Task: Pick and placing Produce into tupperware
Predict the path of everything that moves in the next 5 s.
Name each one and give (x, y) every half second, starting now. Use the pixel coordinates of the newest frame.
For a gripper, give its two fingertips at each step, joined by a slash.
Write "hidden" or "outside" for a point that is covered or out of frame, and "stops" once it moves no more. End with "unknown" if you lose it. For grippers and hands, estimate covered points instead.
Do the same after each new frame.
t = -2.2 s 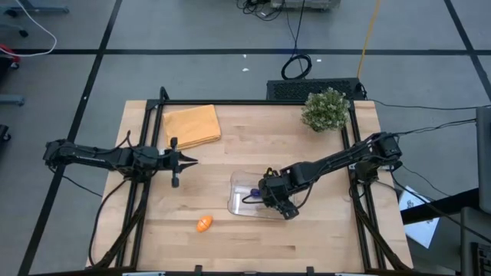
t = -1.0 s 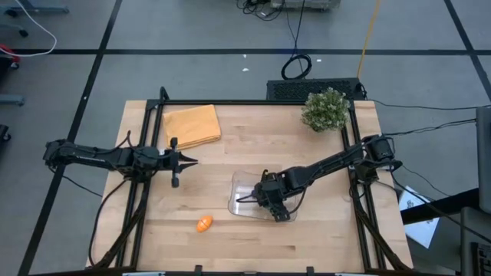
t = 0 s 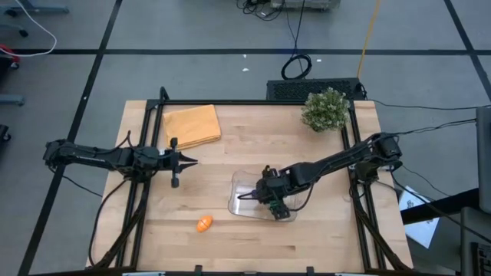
robot's right gripper: (268, 209)/(263, 192) (263, 198)/(261, 186) (263, 196)/(262, 193) (267, 194)/(267, 193) (265, 189)/(265, 188) (268, 171)/(268, 170) (279, 162)/(279, 161) (290, 143)/(290, 142) (292, 152)/(292, 151) (297, 157)/(297, 156) (299, 157)/(299, 157)

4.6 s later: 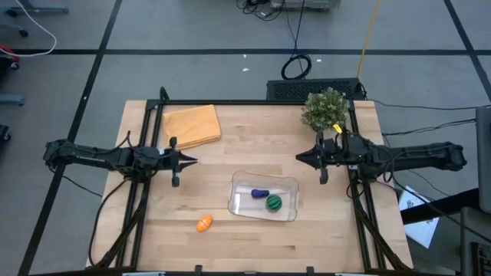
robot's left gripper: (198, 160)/(198, 162) (198, 159)/(198, 161) (199, 169)/(199, 171) (198, 174)/(198, 176) (194, 171)/(193, 173) (198, 179)/(197, 181) (202, 203)/(201, 206) (200, 205)/(199, 207) (202, 213)/(202, 215) (203, 221)/(203, 223) (203, 215)/(203, 217)

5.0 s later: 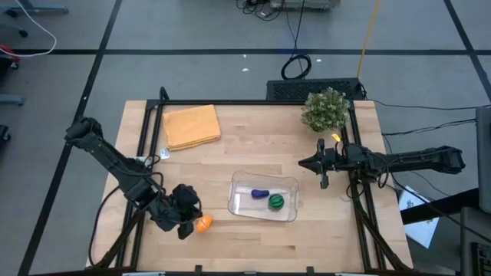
robot's left gripper: (203, 215)/(203, 217) (203, 229)/(204, 230) (200, 223)/(201, 225) (201, 221)/(202, 223) (202, 221)/(203, 223) (200, 220)/(201, 222) (204, 222)/(205, 226) (200, 218)/(207, 232) stops

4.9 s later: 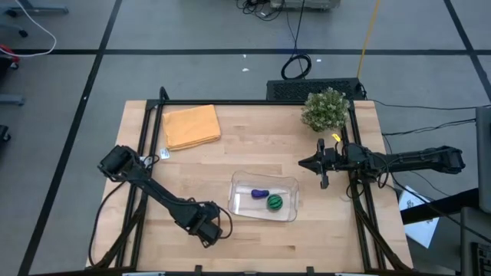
orange toy carrot: hidden hidden hidden hidden hidden hidden (214, 203) (208, 192) (203, 178) (194, 167) (191, 164)
robot's left gripper: (201, 218)/(208, 231) (202, 213)/(210, 227) (202, 216)/(209, 229) (202, 217)/(207, 227) (204, 217)/(207, 228) (214, 211)/(215, 223) (216, 199)/(216, 211) (213, 192)/(212, 204) (210, 172)/(207, 186) (198, 158)/(196, 173) (196, 157)/(194, 171)

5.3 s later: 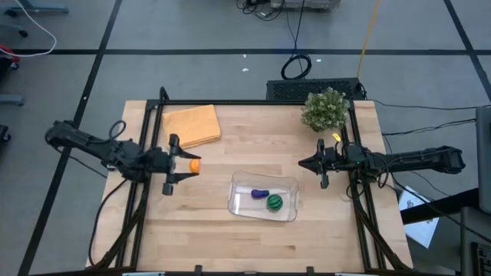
orange toy carrot: (195, 166) (194, 167) (196, 169) (197, 174) (200, 175) (203, 172) (215, 177) (228, 181) (238, 183) (243, 182) (249, 182)
robot's left gripper: (201, 159)/(199, 173) (200, 161)/(197, 175) (202, 164)/(199, 177) (204, 168)/(202, 180) (204, 174)/(200, 185) (208, 168)/(205, 180) (217, 170)/(214, 182) (233, 178)/(228, 190) (246, 180)/(241, 192) (253, 178)/(248, 190) (254, 175)/(250, 187)

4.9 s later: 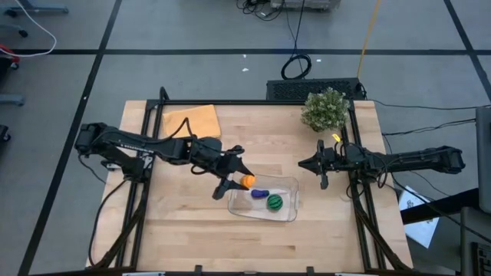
orange toy carrot: (248, 181) (252, 185) (257, 189) (255, 194) (257, 196) (257, 198) (257, 200) (258, 203) (258, 205) stops
robot's left gripper: (253, 177)/(249, 188) (255, 176)/(252, 188) (262, 184)/(259, 195) (255, 192)/(252, 202) (259, 194)/(256, 204) (259, 193)/(257, 204) (257, 199)/(254, 209) stops

